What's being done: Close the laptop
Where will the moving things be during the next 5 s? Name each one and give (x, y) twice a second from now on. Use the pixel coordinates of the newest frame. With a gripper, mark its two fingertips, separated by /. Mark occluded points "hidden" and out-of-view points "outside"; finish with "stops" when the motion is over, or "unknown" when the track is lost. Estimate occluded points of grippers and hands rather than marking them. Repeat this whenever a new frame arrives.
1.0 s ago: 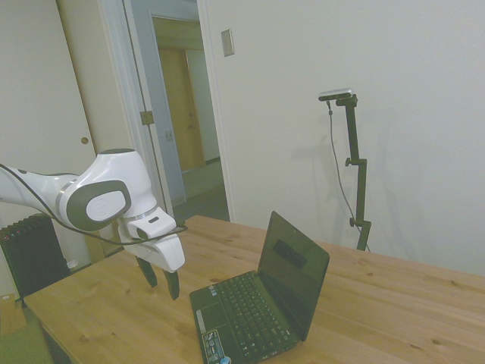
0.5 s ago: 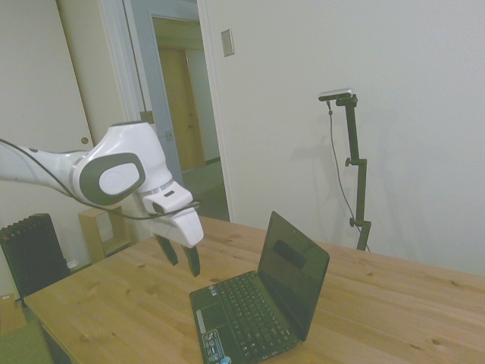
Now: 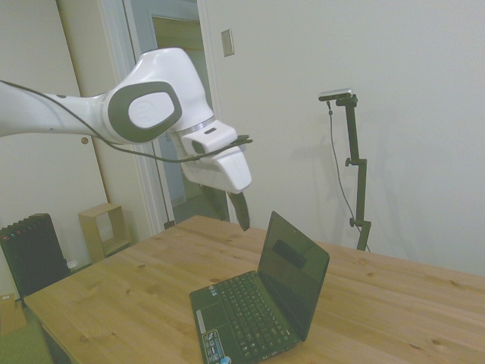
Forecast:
gripper: (245, 226)/(224, 217) (316, 215)/(289, 207) (378, 227)/(347, 215) (353, 220)/(332, 205) (324, 226)/(307, 210) (316, 241)/(300, 225) (321, 250)/(304, 234) (318, 247)/(305, 236) (313, 242)/(307, 236) (305, 237)/(305, 237) (293, 235)/(293, 235)

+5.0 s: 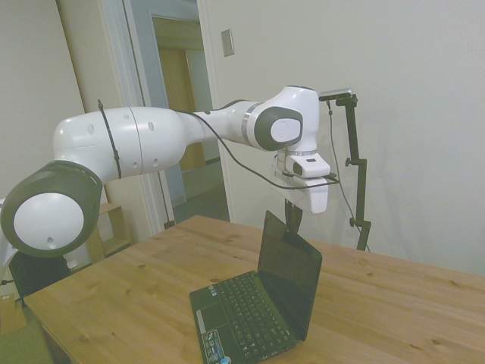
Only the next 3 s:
black laptop: (261, 298) (257, 298) (253, 300) (248, 304) (244, 309) (241, 316) (242, 318)
gripper: (293, 235)/(293, 235) (279, 237)/(279, 237) (269, 241)/(269, 241) (256, 244)/(256, 244) (235, 251)/(235, 251) (212, 275)/(212, 275) (205, 300)/(205, 300)

